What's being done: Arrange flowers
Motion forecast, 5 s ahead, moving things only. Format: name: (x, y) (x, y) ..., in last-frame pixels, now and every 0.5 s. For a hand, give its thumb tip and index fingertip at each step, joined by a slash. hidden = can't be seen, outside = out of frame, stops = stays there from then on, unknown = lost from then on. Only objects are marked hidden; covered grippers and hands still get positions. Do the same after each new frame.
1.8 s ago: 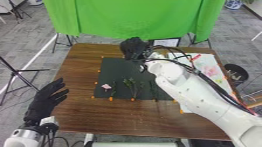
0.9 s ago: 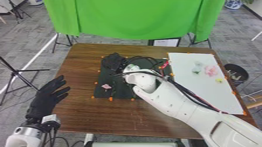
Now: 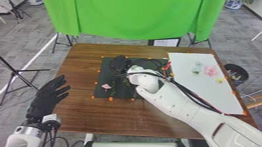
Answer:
left black-gloved robot hand: (68, 94)/(70, 87) (68, 94)/(70, 87) (69, 95)/(70, 88) (69, 96)/(70, 89) (69, 97)/(70, 91) (69, 99)/(70, 92) (68, 99)/(70, 93) (69, 99)/(70, 93) (69, 99)/(71, 92) stops
right black-gloved robot hand: (116, 74)/(113, 71) (115, 73)/(112, 69) (116, 68)/(113, 60) (134, 65)/(132, 54) (157, 62)/(156, 49) (181, 66)/(183, 53) (210, 78)/(215, 71) (214, 80)/(219, 76) (214, 83)/(217, 79) (207, 78)/(210, 74) (169, 66)/(169, 62)

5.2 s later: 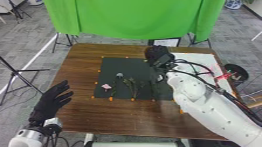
right black-gloved robot hand: (149, 62)/(147, 58) (126, 74)/(124, 70) (127, 77)/(125, 73) (127, 79)/(126, 74) (131, 71)/(132, 63) (160, 65)/(165, 54) (205, 76)/(210, 68) (197, 76)/(201, 68) (193, 76)/(196, 70) (188, 74)/(191, 70) (168, 74)/(170, 70)

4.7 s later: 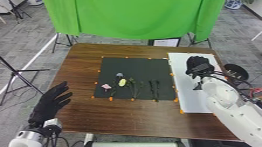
pale blue flower head: hidden (147, 75) (144, 76) (142, 79) stops
large pink flower head: hidden (211, 71) (211, 71) (211, 71) (211, 71) (211, 71) (211, 71) (211, 71) (210, 72) (191, 69) (158, 63)
right black-gloved robot hand: (187, 73)/(189, 69) (155, 75)/(157, 71) (140, 77)/(141, 73) (137, 78)/(139, 73) (136, 78)/(140, 70) (154, 60)/(161, 45) (211, 71)/(221, 58) (208, 77)/(213, 67) (205, 77)/(209, 70) (187, 72)/(189, 67) (157, 66)/(156, 61)

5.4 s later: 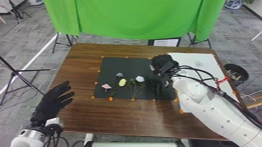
large pink flower head: (155, 70) (154, 76) stops
grey-white flower head: (199, 65) (199, 65) (199, 65) hidden hidden hidden hidden hidden hidden (163, 91) (163, 91)
right black-gloved robot hand: (154, 73)/(154, 67) (153, 76)/(154, 71) (151, 71)/(155, 63) (175, 61)/(181, 46) (191, 69)/(197, 56) (193, 71)/(197, 63) (190, 71)/(192, 66) (173, 80)/(174, 75) (165, 85)/(165, 80) (161, 85)/(164, 77) (175, 69)/(175, 58)

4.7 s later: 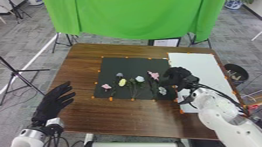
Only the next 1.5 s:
left black-gloved robot hand: (74, 100)/(76, 94) (72, 97)/(73, 91) (72, 91)/(72, 83) (72, 84)/(71, 75)
right black-gloved robot hand: (160, 85)/(163, 76) (185, 58)/(183, 46) (188, 67)/(188, 57) (191, 76)/(193, 68)

